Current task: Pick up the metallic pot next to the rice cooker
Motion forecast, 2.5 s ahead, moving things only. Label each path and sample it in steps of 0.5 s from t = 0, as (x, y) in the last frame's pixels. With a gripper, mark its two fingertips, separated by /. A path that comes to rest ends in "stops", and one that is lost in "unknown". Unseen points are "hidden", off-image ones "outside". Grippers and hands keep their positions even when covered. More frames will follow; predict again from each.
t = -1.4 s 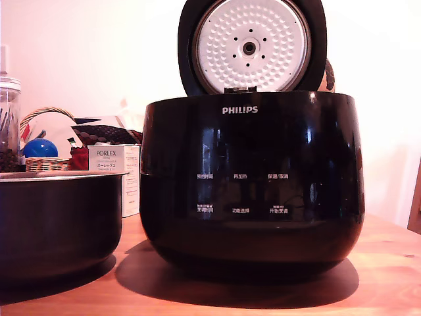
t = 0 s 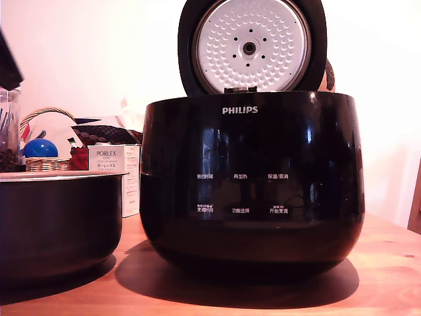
dark metallic pot: (51, 228) (51, 228) (51, 228) (51, 228) (49, 228) (39, 228)
black robot gripper: (9, 90)/(21, 82) (17, 168)/(26, 153) (21, 229)/(29, 210) (8, 225)/(21, 211) (5, 224)/(14, 215) (4, 223)/(11, 216)

